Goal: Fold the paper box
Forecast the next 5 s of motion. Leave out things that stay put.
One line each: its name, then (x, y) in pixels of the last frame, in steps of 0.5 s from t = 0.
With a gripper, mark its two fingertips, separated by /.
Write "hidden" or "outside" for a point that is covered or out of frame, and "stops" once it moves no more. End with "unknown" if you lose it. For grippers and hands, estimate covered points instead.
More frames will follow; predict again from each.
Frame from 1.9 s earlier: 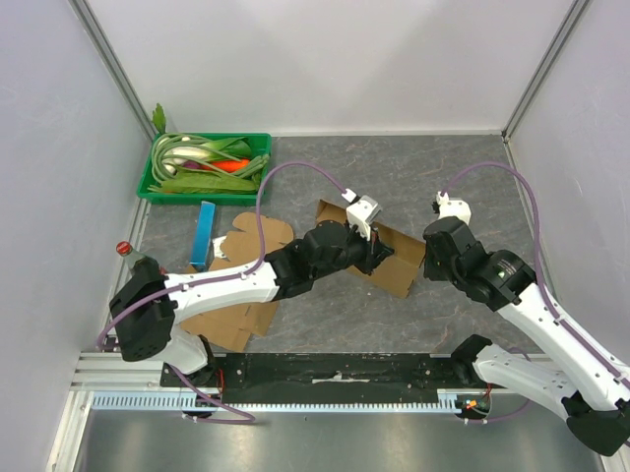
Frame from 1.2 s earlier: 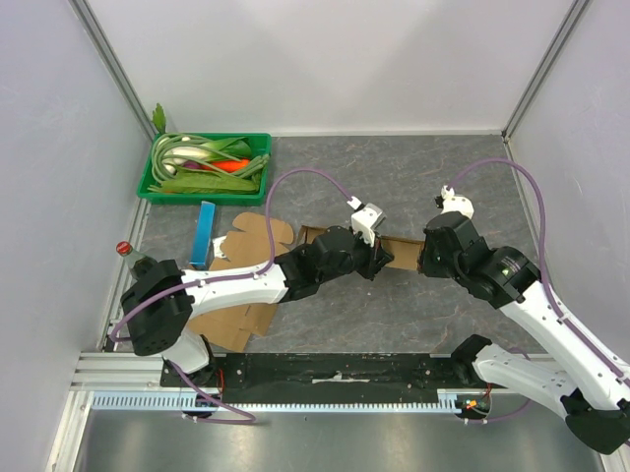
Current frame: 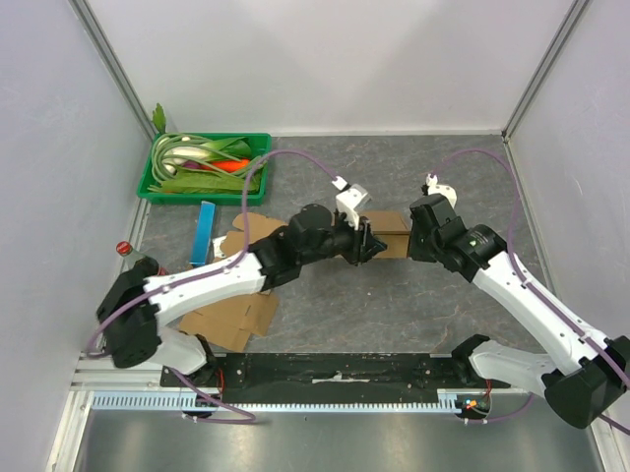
brown cardboard box: (355, 234) (354, 235) (356, 225) (362, 226) (359, 216) stops
robot's left gripper: (380, 241)/(386, 245) (297, 229)/(312, 236) (278, 229)/(296, 232) (289, 200)/(308, 202) (298, 198)/(316, 200) (294, 189)/(310, 192) (306, 197)/(306, 197) (306, 196)/(306, 196) (307, 196)/(307, 196) (309, 197)/(309, 197) (304, 194)/(304, 194)
robot's right gripper: (412, 248)/(412, 248) (410, 253)/(410, 253) (410, 235)/(410, 235) (418, 227)/(418, 227) (414, 211)/(414, 211) (412, 207)/(412, 207) (414, 204)/(414, 204) (416, 203)/(416, 203) (416, 203)/(416, 203) (416, 206)/(416, 206) (412, 207)/(412, 207)

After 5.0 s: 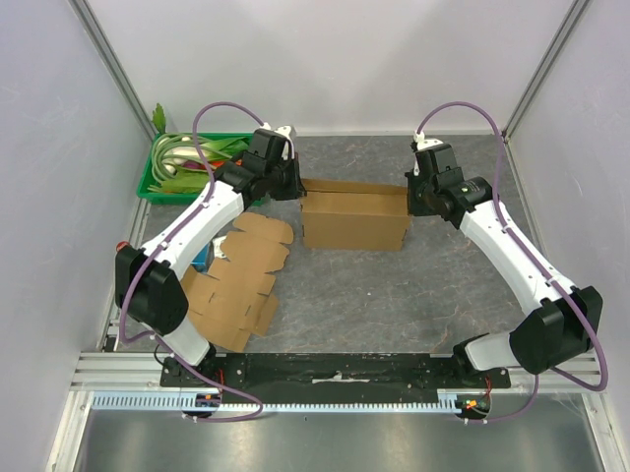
robot's left gripper: (304, 194)/(304, 194) (303, 194)/(303, 194) (301, 195)/(301, 195) (299, 198)/(299, 198) (299, 197)/(299, 197) (298, 195)/(298, 195) (299, 195)/(299, 195) (302, 197)/(302, 197) (296, 207)/(308, 206) (289, 210)/(304, 210) (297, 198)/(301, 198)
robot's right gripper: (412, 207)/(412, 207) (411, 206)/(411, 206) (411, 205)/(411, 205) (407, 207)/(407, 207) (405, 209)/(414, 208) (402, 191)/(412, 190) (407, 189)/(407, 189) (410, 200)/(410, 200) stops

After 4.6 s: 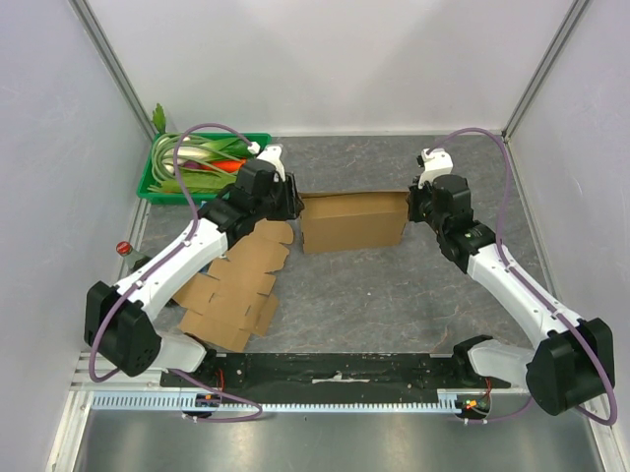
robot's left gripper: (290, 206)/(302, 206) (301, 199)/(301, 199) (303, 209)/(303, 209) (304, 204)/(304, 204) (304, 203)/(304, 203) (296, 214)/(312, 215) (313, 175)/(313, 175) (318, 198)/(319, 197) (291, 198)/(301, 196) (294, 211)/(302, 208) (305, 209)/(310, 206)
robot's right gripper: (409, 197)/(409, 197) (409, 196)/(409, 196) (411, 204)/(411, 204) (402, 196)/(435, 197) (354, 189)/(354, 189) (361, 190)/(361, 190) (360, 190)/(360, 190) (360, 182)/(360, 182) (395, 166)/(418, 165) (396, 186)/(410, 185) (402, 187)/(405, 188)

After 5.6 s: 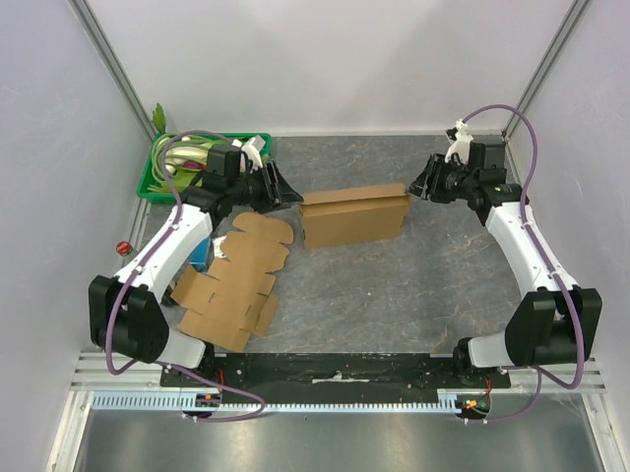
brown cardboard box: (354, 215) (354, 213) (354, 212) (354, 212) (355, 213) (382, 220) (383, 220) (390, 211) (404, 187) (401, 169) (400, 160)
robot's left gripper: (292, 204)/(302, 200) (299, 202)/(304, 200) (300, 204)/(306, 202) (291, 202)/(304, 197) (302, 208)/(306, 206) (312, 278)/(322, 276) (292, 230)/(304, 231) (265, 228)/(279, 233) (277, 243)/(290, 249) (260, 246)/(280, 251) (207, 225)/(227, 226)
robot's right gripper: (406, 190)/(416, 191) (406, 190)/(410, 190) (408, 195)/(409, 195) (406, 194)/(419, 196) (409, 201)/(417, 202) (427, 252)/(447, 260) (361, 255)/(387, 237) (382, 246)/(391, 223) (399, 201)/(405, 183) (389, 195)/(401, 170) (263, 277)/(294, 272)

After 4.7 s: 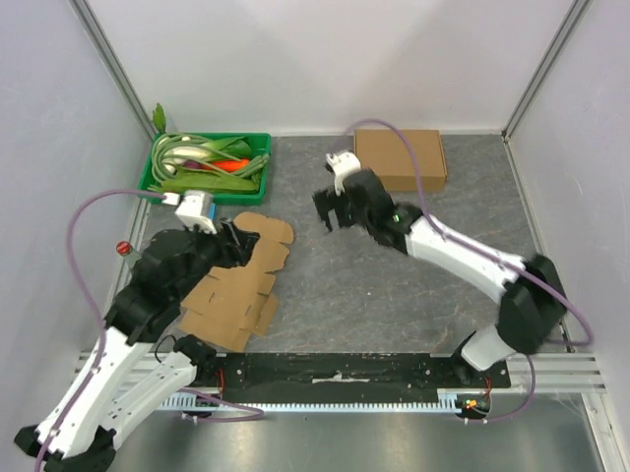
flat cardboard box blank: (236, 282) (251, 280) (287, 274) (382, 230) (371, 229) (363, 237) (357, 261) (351, 272) (346, 281) (343, 269) (341, 264)
robot's left gripper: (237, 231)/(257, 233) (196, 236)/(215, 238) (230, 244)/(251, 245) (296, 275)/(308, 261) (330, 277)/(335, 254) (324, 252)/(324, 252) (310, 252)/(310, 252) (305, 261)/(305, 261) (290, 236)/(305, 244) (299, 222)/(313, 223) (320, 210)/(323, 211)
robot's right gripper: (320, 217)/(349, 203) (256, 309)/(282, 309) (325, 303)/(325, 303) (394, 258)/(394, 258) (385, 255)/(385, 255) (372, 248)/(396, 260) (337, 219)/(348, 191) (323, 231)/(321, 209) (330, 233)/(330, 233) (365, 218)/(365, 218) (366, 213)/(366, 213)

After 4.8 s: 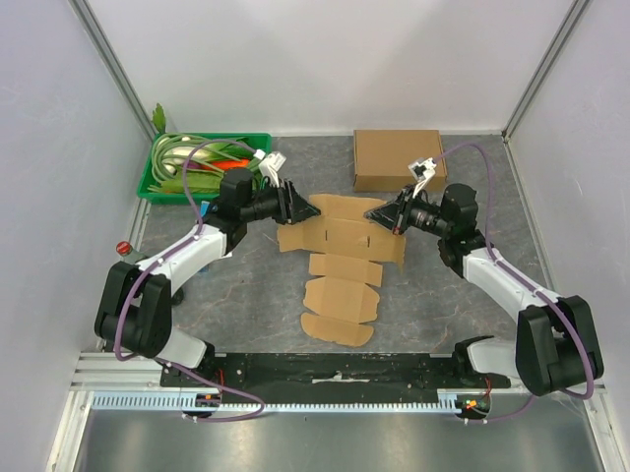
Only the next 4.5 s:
flat cardboard box blank: (342, 265) (341, 262) (338, 263) (337, 266) (335, 268) (333, 267) (326, 252) (328, 259) (330, 266) (331, 270)
robot's left gripper: (313, 210)/(320, 212) (328, 217)/(328, 217) (326, 219)/(326, 219) (327, 223)/(327, 223) (329, 226)/(329, 226) (330, 204)/(335, 209) (333, 239)/(341, 245) (299, 242)/(318, 246) (316, 238)/(323, 240) (317, 253)/(329, 256)
robot's right gripper: (366, 214)/(366, 214) (361, 202)/(370, 193) (347, 224)/(350, 212) (353, 210)/(361, 191) (345, 227)/(345, 216) (343, 222)/(343, 222) (345, 210)/(345, 210) (347, 211)/(347, 211) (347, 214)/(347, 214) (343, 230)/(343, 230)

